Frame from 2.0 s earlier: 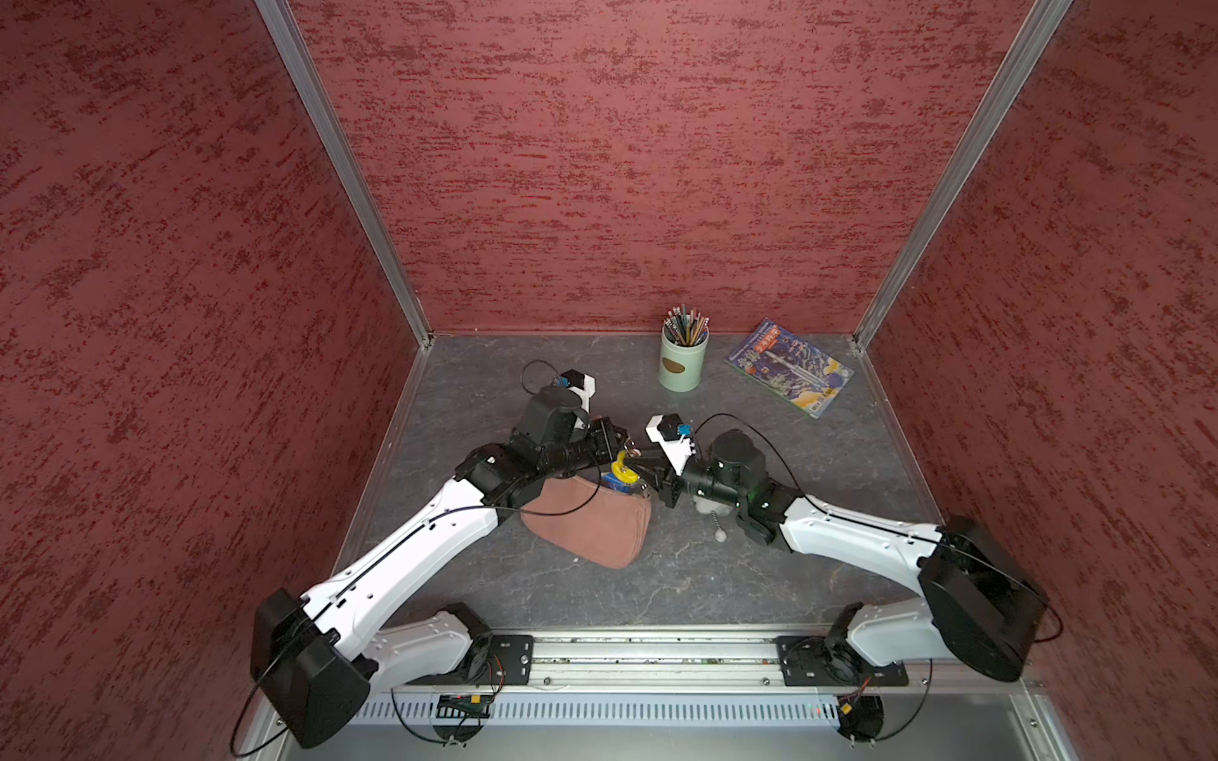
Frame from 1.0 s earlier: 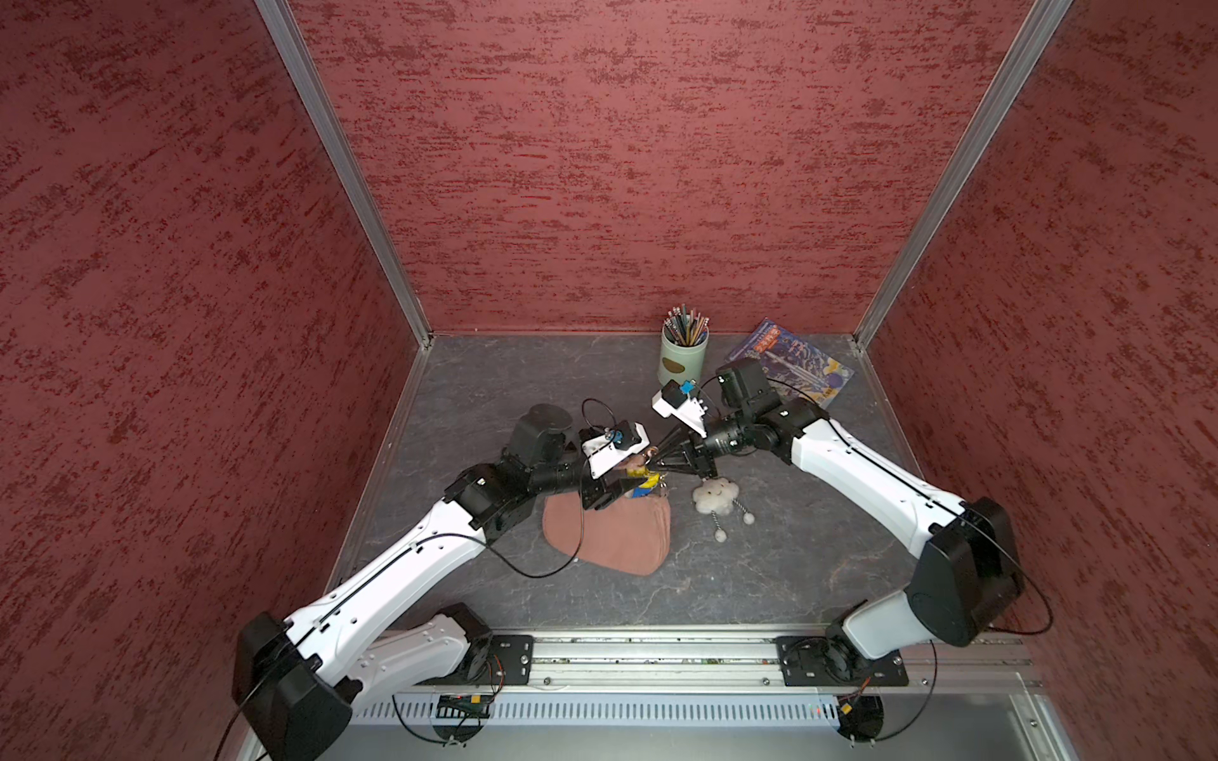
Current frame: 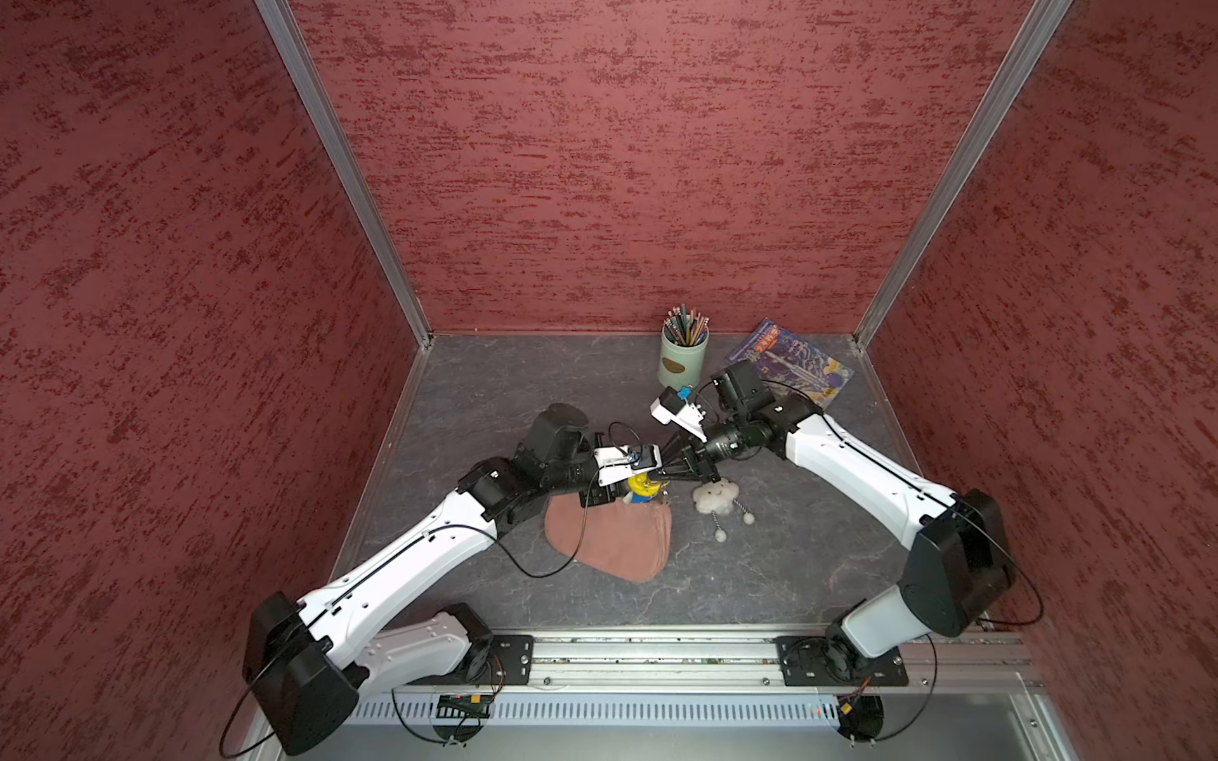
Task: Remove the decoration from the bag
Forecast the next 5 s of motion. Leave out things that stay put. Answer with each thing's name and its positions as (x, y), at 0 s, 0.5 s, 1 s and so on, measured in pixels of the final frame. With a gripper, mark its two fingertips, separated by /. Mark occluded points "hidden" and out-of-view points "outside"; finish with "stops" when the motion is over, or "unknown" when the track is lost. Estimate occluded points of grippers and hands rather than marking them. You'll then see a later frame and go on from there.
pink shoulder bag: (609, 531) (607, 527) (597, 522) (589, 518) (581, 517) (582, 516) (577, 519) stops
yellow and blue plush charm: (643, 489) (639, 483) (623, 478) (609, 473) (604, 477) (605, 481) (601, 481) (620, 487) (603, 495) stops
robot's left gripper: (637, 464)/(638, 467) (632, 457)/(633, 460) (626, 455)/(626, 458) (621, 440)/(623, 442) (608, 441)/(610, 442) (607, 445)/(609, 446) (602, 444)/(604, 444) (596, 450)/(599, 451) stops
robot's right gripper: (649, 476)/(649, 472) (646, 472)/(645, 468) (644, 473)/(643, 458) (635, 471)/(646, 457) (621, 464)/(639, 455) (604, 457)/(626, 448) (600, 457)/(614, 451) (614, 464)/(621, 457) (624, 482)/(639, 465) (598, 481)/(618, 467) (596, 476)/(615, 465)

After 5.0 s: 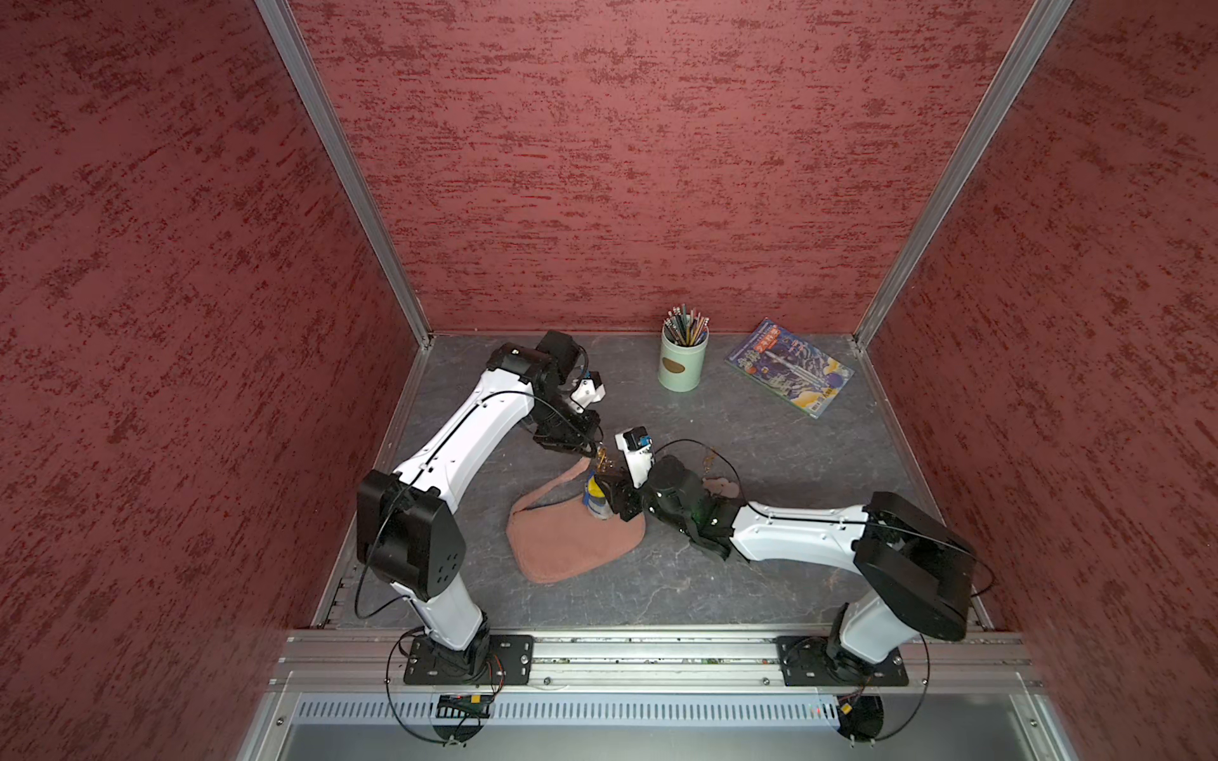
robot's right gripper: (596, 477)/(616, 466) (594, 466)/(610, 457) (596, 463)/(607, 458) (596, 464)/(604, 460) (602, 463)/(607, 460) (606, 471)/(611, 468) (607, 471)/(612, 469) (610, 464)/(616, 461) (616, 460)/(621, 458) (620, 452)/(624, 451) (621, 445)/(626, 443)

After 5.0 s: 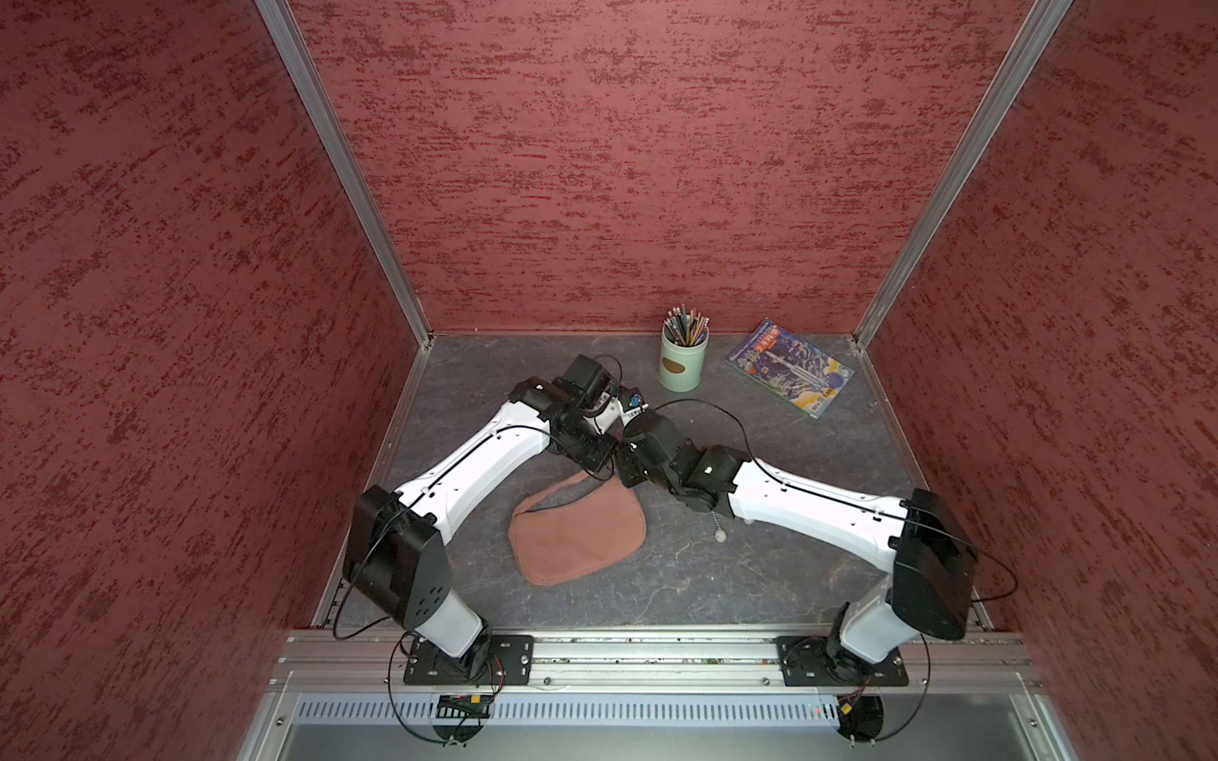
yellow and blue plush charm: hidden hidden hidden (660, 497) (660, 499) (658, 491) (655, 477) (659, 475) (666, 463) (661, 477) (660, 478)
robot's left gripper: (601, 459)/(603, 460) (600, 459)/(602, 461) (592, 461)/(594, 462) (559, 450)/(562, 450) (558, 451)/(560, 452) (555, 451)/(558, 452) (556, 451)/(558, 452) (570, 445)/(572, 446) (583, 424)/(602, 426) (643, 461)/(656, 462) (660, 459)/(666, 458)
robot's right gripper: (621, 445)/(626, 443) (623, 439)/(628, 437) (626, 433)/(631, 431) (651, 461)/(658, 459) (652, 477)/(659, 477) (642, 454)/(652, 454) (637, 447)/(654, 447) (643, 440)/(663, 443) (645, 437)/(664, 446) stops

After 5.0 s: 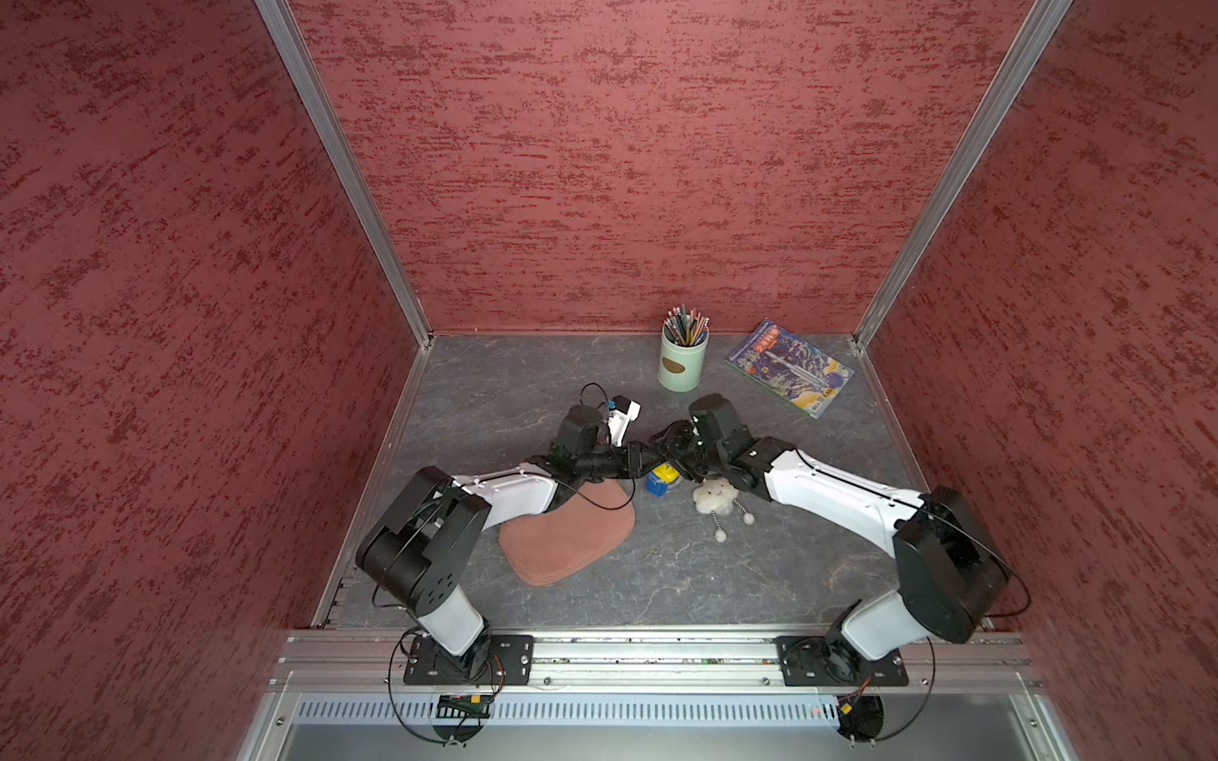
pink shoulder bag: (567, 523) (567, 523) (567, 523) (567, 523) (567, 523) (567, 523) (567, 523) (567, 523) (567, 523) (559, 500) (558, 489)
yellow and blue plush charm: (660, 478) (660, 478) (664, 478) (663, 476) (666, 479) (668, 479) (678, 522) (686, 468) hidden hidden (687, 459)
robot's left gripper: (660, 459)/(666, 458) (661, 460)/(665, 460) (663, 462)/(664, 462) (663, 458)/(664, 458) (663, 462)/(663, 462) (661, 471)/(661, 471) (673, 503)/(674, 503) (649, 466)/(659, 465) (562, 434)/(580, 430) (551, 448)/(568, 442) (516, 442)/(539, 435)
robot's right gripper: (650, 440)/(664, 455) (650, 439)/(663, 454) (653, 436)/(668, 453) (661, 443)/(668, 448) (658, 439)/(677, 447) (670, 416)/(695, 427) (692, 399)/(717, 414) (670, 424)/(695, 433) (603, 476)/(627, 473) (609, 479)/(612, 479) (646, 439)/(674, 444)

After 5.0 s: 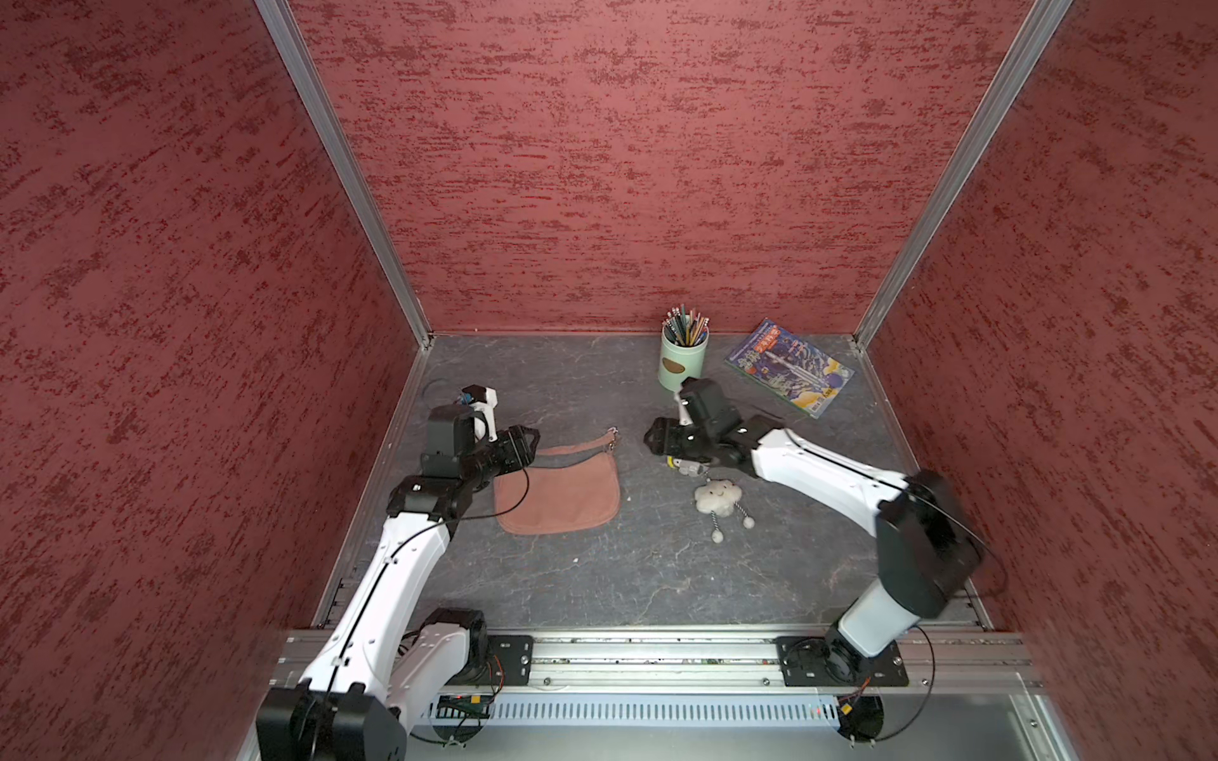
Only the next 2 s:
robot's left gripper: (516, 442)/(539, 435) (461, 439)/(506, 429) (477, 432)/(519, 429) stops
robot's right gripper: (645, 439)/(674, 445) (777, 426)/(823, 431) stops

